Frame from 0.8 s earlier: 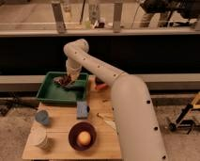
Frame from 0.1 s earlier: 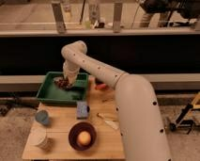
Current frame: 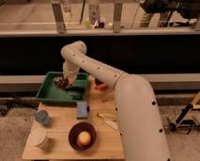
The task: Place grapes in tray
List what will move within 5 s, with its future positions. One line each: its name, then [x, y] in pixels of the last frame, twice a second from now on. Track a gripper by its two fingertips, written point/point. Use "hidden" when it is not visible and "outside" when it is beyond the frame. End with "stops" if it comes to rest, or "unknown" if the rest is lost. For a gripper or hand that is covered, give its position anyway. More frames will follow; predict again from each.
bunch of dark red grapes: [64, 83] [63, 84] [68, 92] [70, 95] stops
robot's right gripper: [71, 82]/[66, 77] [74, 86]/[61, 73] stops

